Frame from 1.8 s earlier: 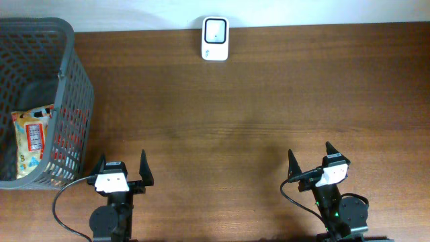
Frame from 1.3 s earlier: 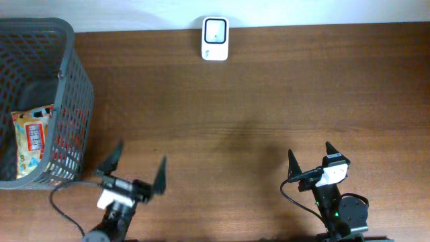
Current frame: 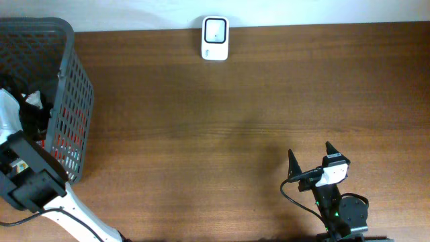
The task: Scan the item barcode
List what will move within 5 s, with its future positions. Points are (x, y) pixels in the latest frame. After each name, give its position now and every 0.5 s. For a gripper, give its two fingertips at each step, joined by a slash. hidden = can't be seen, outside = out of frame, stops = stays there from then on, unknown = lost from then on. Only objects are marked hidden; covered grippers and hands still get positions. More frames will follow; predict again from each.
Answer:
red snack packet: (64, 134) (49, 70) (228, 112) (226, 126) stops
yellow wet wipes packet: (32, 140) (32, 140) (32, 140) (32, 140) (32, 140) (12, 82) (202, 65) (259, 97) stops
orange tissue pack: hidden hidden (56, 173) hidden hidden hidden (54, 172) (54, 172) (54, 172) (64, 169) (102, 155)
left gripper: (44, 124)/(52, 120) outside (222, 99)/(232, 94) outside (34, 121)/(47, 117) (5, 82)/(17, 73) (203, 73)/(205, 55) (210, 100)/(217, 91) (13, 104)/(26, 94) (35, 153)/(45, 148) (33, 139)/(44, 131)

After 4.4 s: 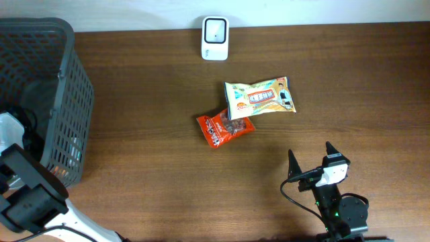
orange tissue pack: (56, 172) (94, 158) (132, 143) (170, 129) stops
teal tissue pack: (71, 149) (71, 149) (71, 149) (71, 149) (62, 119) (52, 89) (53, 88) (61, 108) hidden hidden (187, 168)
left gripper: (35, 156)/(46, 152) (33, 142)/(44, 134) (32, 127)/(43, 117) (30, 113)/(42, 99) (20, 99)/(32, 85) (10, 86)/(23, 70) (15, 88)/(27, 74) (31, 101)/(40, 91) (56, 117)/(66, 102) (56, 111)/(66, 97) (154, 95)/(157, 80)

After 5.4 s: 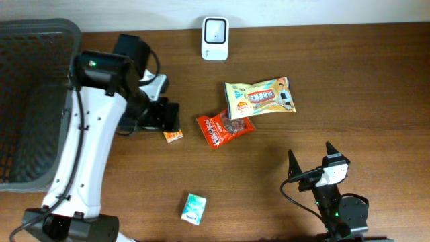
yellow wet wipes packet: (259, 97) (259, 97) (259, 97) (259, 97) (259, 97) (259, 97) (259, 107) (261, 106) (247, 88) (233, 70) (244, 29)
teal tissue pack: (193, 208) (193, 209) hidden (181, 121) stops
left gripper: (177, 130)/(179, 108) (184, 210)/(202, 206) (192, 130)/(204, 129) (172, 103)/(165, 75) (173, 105)/(167, 78) stops
right gripper: (290, 149)/(327, 141) (290, 149)/(327, 141) (290, 149)/(327, 141) (286, 149)/(323, 136) (275, 129)/(259, 106) (263, 116)/(254, 102) (261, 89)/(253, 83) (285, 79)/(263, 62) (262, 82)/(249, 70) (238, 84)/(235, 79) (238, 49)/(239, 38)

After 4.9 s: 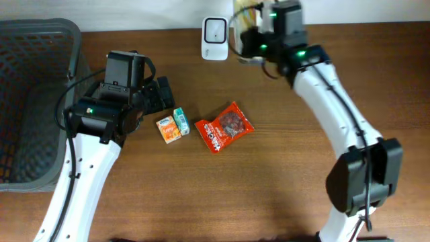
red snack packet: (224, 128) (224, 128) (224, 128) (224, 128) (223, 129) (242, 135) (246, 139) (242, 124) (240, 98) (235, 64) (266, 48)
yellow wet wipes packet: (249, 28) (226, 31) (421, 102) (421, 112) (421, 121) (421, 121) (421, 121) (421, 121) (421, 121) (421, 121) hidden
right gripper: (242, 52)/(242, 39) (222, 36)/(229, 32) (407, 98)/(414, 93) (318, 115)/(316, 105) (228, 132)/(218, 117) (251, 117)/(244, 110) (249, 131)/(245, 124) (241, 129)/(238, 121) (239, 105)/(238, 97) (235, 75)/(235, 67) (249, 54)/(245, 45)

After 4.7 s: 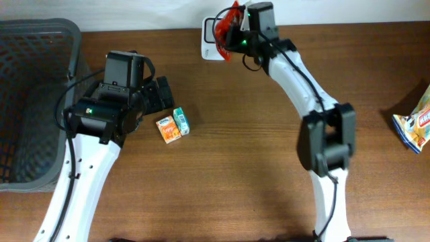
red snack packet: (226, 31) (292, 59) (357, 88) (396, 105) stops
teal tissue pack: (181, 121) (181, 121) (181, 121) (197, 117) (237, 107) (251, 104) (246, 104) (241, 104) (236, 92) (292, 74) (363, 54)
right gripper: (225, 44)/(226, 36) (265, 60)/(257, 51) (304, 76)/(287, 65) (312, 91)/(292, 81) (272, 105)/(260, 99) (254, 110)/(246, 106) (250, 111)/(244, 106) (245, 111)/(243, 106) (241, 99)/(239, 93) (296, 80)/(291, 72) (367, 60)/(359, 50)

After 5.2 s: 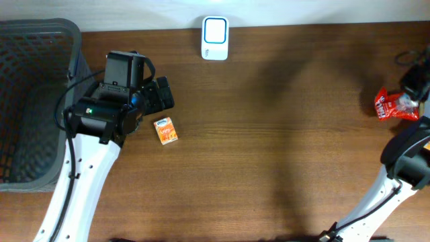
orange tissue pack: (166, 131) (166, 131) (166, 131) hidden (235, 114) (237, 115) (208, 113) (223, 31) (299, 41) (387, 79) (416, 107)
teal tissue pack: (407, 101) (404, 130) stops
left gripper: (173, 106)/(167, 79) (173, 104)/(167, 77) (73, 88)/(48, 61) (74, 97)/(50, 71) (75, 102)/(50, 77) stops
right gripper: (411, 104)/(404, 95) (288, 83)/(262, 77) (173, 136)/(169, 121) (180, 132)/(174, 119) (224, 125)/(220, 116) (243, 118)/(241, 112) (215, 115)/(213, 110) (228, 40)/(228, 32) (302, 49)/(300, 39) (390, 84)/(384, 73) (422, 98)/(410, 87)

